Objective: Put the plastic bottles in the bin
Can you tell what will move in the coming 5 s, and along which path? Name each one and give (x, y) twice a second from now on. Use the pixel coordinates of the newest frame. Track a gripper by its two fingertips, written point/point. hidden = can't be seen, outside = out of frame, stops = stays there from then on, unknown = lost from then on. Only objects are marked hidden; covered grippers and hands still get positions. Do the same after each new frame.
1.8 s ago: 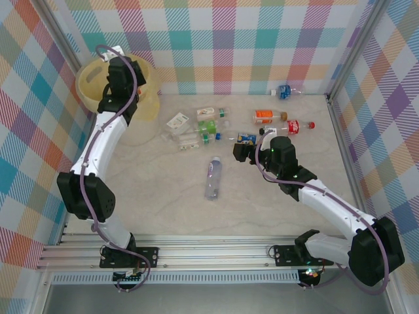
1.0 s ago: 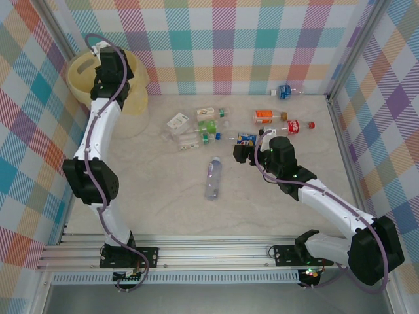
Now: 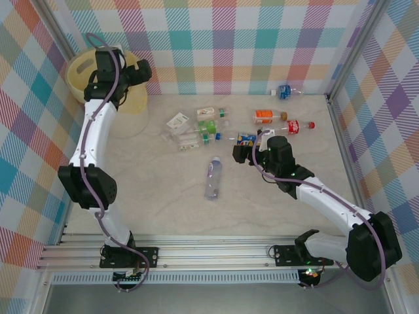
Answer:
clear water bottle with white cap: (213, 179) (213, 179) (213, 179) (213, 179) (213, 179) (213, 179) (213, 179) (211, 178) (210, 177) (202, 168) (194, 151)
robot's left gripper: (119, 74)/(143, 67) (143, 70)/(165, 65) (175, 90)/(194, 87) (174, 113)/(192, 109) (186, 148)/(208, 145) (198, 176)/(220, 178) (203, 180)/(220, 185) (206, 180)/(219, 183) (203, 177)/(214, 179) (197, 174)/(207, 175) (189, 153)/(200, 153)
robot's right gripper: (236, 147)/(256, 146) (236, 147)/(257, 146) (242, 143)/(263, 143) (244, 144)/(263, 142) (246, 142)/(266, 147) (247, 141)/(267, 146) (248, 140)/(268, 145) (251, 138)/(271, 144) (251, 134)/(270, 137) (247, 132)/(265, 133) (243, 133)/(260, 132)

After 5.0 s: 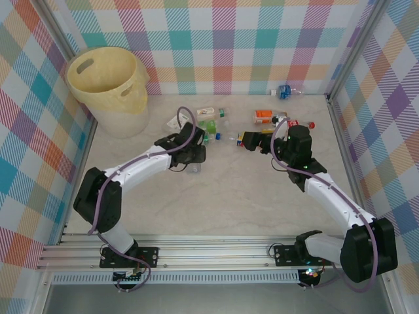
clear water bottle with white cap: (194, 151) (175, 113) (155, 75) (120, 57) (92, 60) (97, 64) hidden hidden (112, 81) stops
robot's left gripper: (190, 153)/(200, 153) (183, 117)/(194, 116) (159, 79)/(170, 76) (121, 56)/(133, 48) (92, 63)/(99, 51) (96, 68)/(104, 48) (101, 72)/(112, 50) (122, 66)/(138, 48) (176, 108)/(191, 96) (166, 138)/(184, 127) (154, 146)/(174, 134)
robot's right gripper: (243, 133)/(260, 132) (240, 133)/(257, 130) (236, 131)/(252, 128) (231, 134)/(247, 130) (235, 134)/(251, 129) (241, 137)/(258, 133) (243, 136)/(261, 134) (249, 138)/(268, 145) (256, 135)/(272, 149) (257, 130)/(267, 150) (253, 129)/(257, 150)

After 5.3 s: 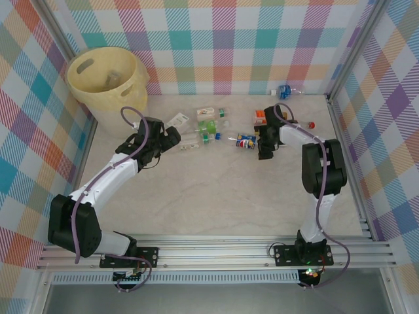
Pepsi bottle with blue cap: (241, 141) (242, 140) (236, 138) (231, 137) (221, 133) (219, 131) (203, 115) (176, 90) (151, 69) (134, 60) (116, 51)
robot's left gripper: (153, 147)/(173, 135) (157, 149)/(177, 138) (175, 142)/(194, 139) (202, 138)/(218, 145) (208, 133)/(223, 144) (217, 139)/(225, 144) (219, 133)/(226, 138) (196, 120)/(205, 123) (141, 72)/(154, 70) (107, 46)/(120, 41) (97, 41)/(108, 36)
robot's right gripper: (256, 136)/(259, 154) (257, 138)/(258, 150) (262, 134)/(268, 145) (247, 121)/(255, 125) (226, 114)/(235, 117) (219, 115)/(228, 119) (227, 107)/(240, 115) (237, 105)/(251, 107) (239, 107)/(254, 108) (241, 110)/(257, 112) (242, 111)/(258, 113)

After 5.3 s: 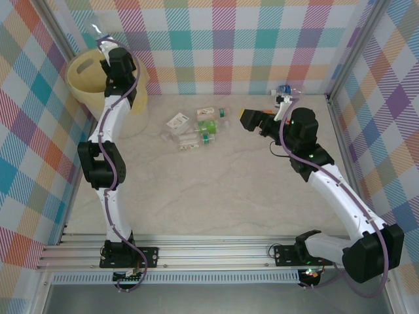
yellow lined bin: (109, 90) (114, 93) (117, 95) stops
Pepsi bottle with blue cap: (106, 46) (104, 61) hidden hidden hidden hidden hidden hidden hidden hidden hidden
robot's left gripper: (106, 58)/(117, 53) (109, 75)/(119, 69) (113, 81)/(131, 71) (118, 76)/(141, 67) (170, 76)/(194, 79) (200, 112)/(216, 127) (193, 131)/(206, 147) (186, 133)/(197, 148) (187, 143)/(198, 156) (188, 141)/(195, 149) (191, 142)/(199, 149)
robot's right gripper: (242, 111)/(258, 113) (242, 112)/(258, 115) (241, 113)/(258, 116) (242, 114)/(260, 116) (246, 115)/(265, 120) (246, 122)/(265, 127) (247, 124)/(266, 128) stops

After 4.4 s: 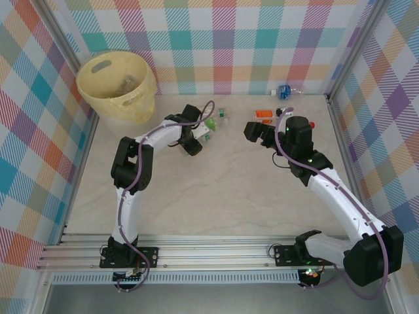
clear bottle with green neck band: (195, 143) (197, 138) (198, 126) (198, 109) (174, 87) (150, 75) (126, 65) hidden hidden hidden hidden
robot's left gripper: (187, 141)/(195, 150) (190, 143)/(198, 151) (196, 132)/(204, 138) (193, 116)/(203, 120) (167, 96)/(180, 96) (132, 77)/(145, 73) (107, 66)/(121, 61) (120, 76)/(132, 72) (121, 73)/(140, 64) (129, 75)/(150, 66) (172, 79)/(196, 86)
robot's right gripper: (247, 125)/(267, 129) (247, 126)/(266, 130) (241, 125)/(258, 127) (234, 128)/(250, 127) (231, 129)/(247, 126) (232, 128)/(248, 126) (232, 128)/(248, 127) (232, 129)/(249, 128) stops

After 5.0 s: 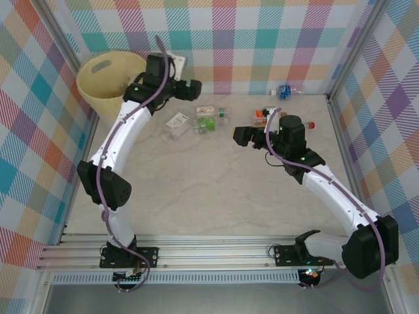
square clear bottle with white label: (177, 126) (177, 126) (177, 126) (176, 126) (176, 127) (176, 129) (176, 111) (178, 81) (138, 57) (117, 73) (109, 88)
robot's left gripper: (171, 79)/(195, 85) (181, 107)/(199, 120) (170, 111)/(188, 123) (167, 115)/(185, 125) (169, 120)/(186, 129) (171, 124)/(184, 130) (175, 107)/(190, 114) (168, 76)/(187, 81) (126, 60)/(148, 58) (94, 62)/(114, 53) (85, 79)/(106, 67)

